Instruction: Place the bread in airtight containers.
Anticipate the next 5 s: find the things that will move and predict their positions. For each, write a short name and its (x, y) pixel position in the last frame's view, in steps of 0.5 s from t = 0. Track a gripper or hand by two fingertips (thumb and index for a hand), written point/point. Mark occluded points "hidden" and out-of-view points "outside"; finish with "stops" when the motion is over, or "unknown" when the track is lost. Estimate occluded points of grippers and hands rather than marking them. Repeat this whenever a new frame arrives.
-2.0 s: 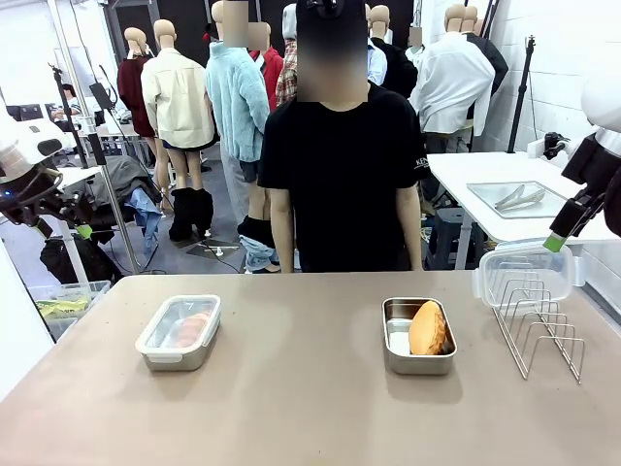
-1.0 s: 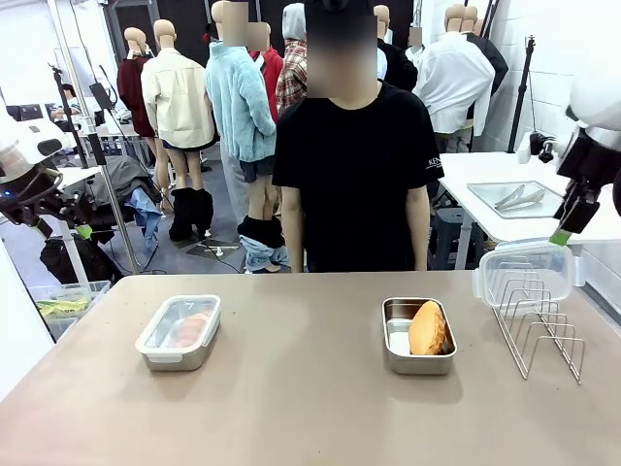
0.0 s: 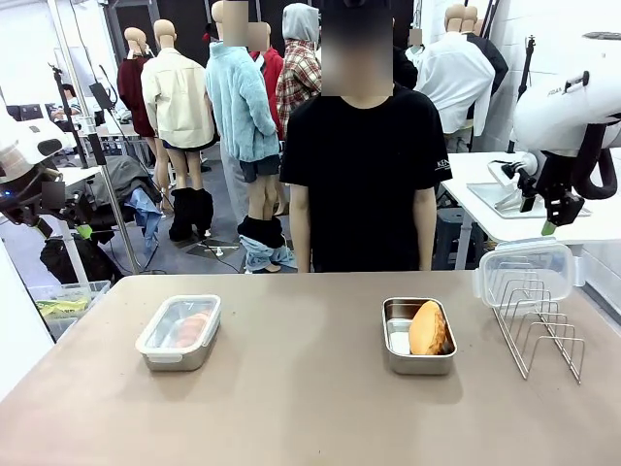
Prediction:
clear plastic lid: (527, 275) (527, 275) (527, 275) (526, 274) (526, 274) (526, 273) (526, 271) (529, 257) (531, 231) (510, 217) (483, 208)
robot's right gripper: (525, 212)/(545, 234) (523, 234)/(542, 253) (515, 244)/(532, 260) (516, 250)/(531, 266) (517, 259)/(524, 267) (521, 262)/(523, 264) (521, 262)/(523, 264) (523, 254)/(525, 256) (530, 218)/(532, 220) (500, 198)/(499, 198) (463, 186)/(461, 186)

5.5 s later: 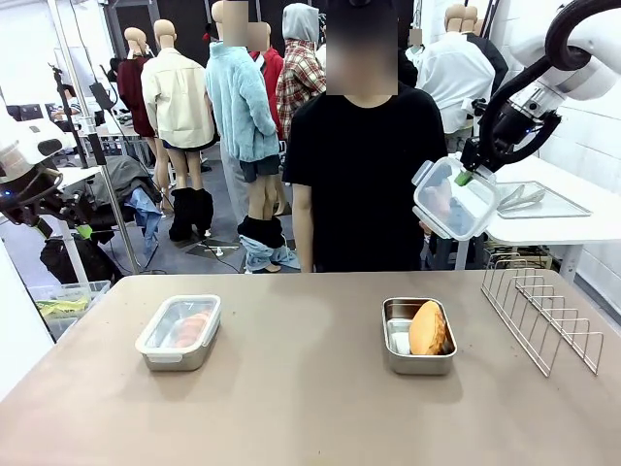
clear plastic lid: (456, 198) (457, 198) (457, 198) (457, 198) (442, 210) (425, 196) (410, 202) (395, 215) (382, 226) (378, 228) (380, 235)
hand on the right: (446, 183)/(439, 229) (455, 206)/(438, 239) (452, 217)/(430, 235) (449, 222)/(429, 234) (430, 232)/(409, 240) (429, 219)/(415, 235) (416, 215)/(411, 231) (398, 215)/(403, 229) (385, 216)/(396, 228) (389, 216)/(398, 231) (398, 223)/(406, 241)
robot's right gripper: (460, 186)/(458, 185) (461, 186)/(458, 185) (461, 186)/(458, 185) (460, 186)/(458, 185) (471, 185)/(459, 180) (535, 181)/(522, 187) (554, 212)/(548, 228) (554, 222)/(547, 239) stops

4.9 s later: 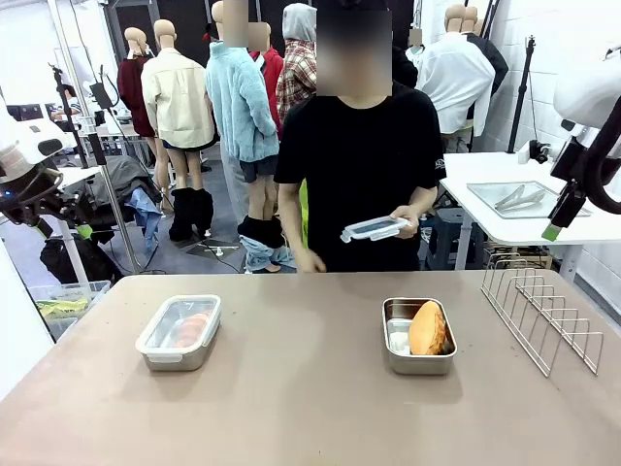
clear plastic lid: (376, 229) (399, 260) (421, 295) (421, 322) (420, 326) stops
hand on the left: (324, 269)/(316, 280) (361, 273)/(349, 286) (393, 288)/(376, 302) (393, 316)/(372, 335) (397, 326)/(389, 344) (402, 332)/(407, 348) (405, 331)/(409, 347) (427, 341)/(427, 366) (434, 346)/(426, 367) (394, 316)/(390, 332) outside
hand on the right: (392, 216)/(399, 234) (420, 252)/(433, 269) (446, 292)/(466, 306) (444, 319)/(468, 333) (437, 326)/(460, 342) (432, 328)/(453, 347) (431, 330)/(450, 346) (411, 314)/(420, 333) (405, 306)/(419, 328) (409, 293)/(420, 310) outside

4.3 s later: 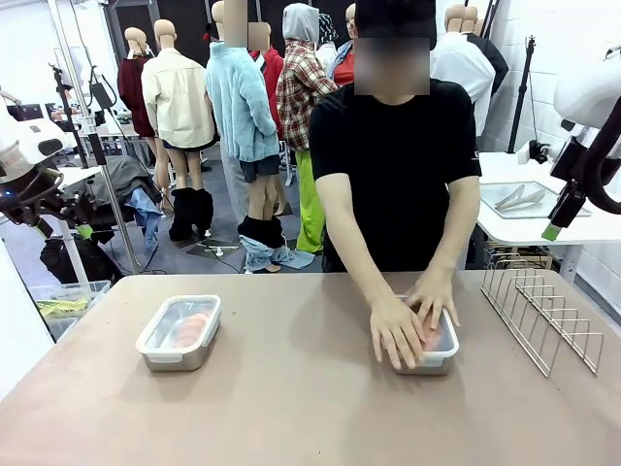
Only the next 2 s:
hand on the left: (425, 340)/(422, 359) (348, 280)/(341, 291) outside outside outside
hand on the right: (406, 304)/(418, 325) (414, 276)/(422, 287) outside outside outside

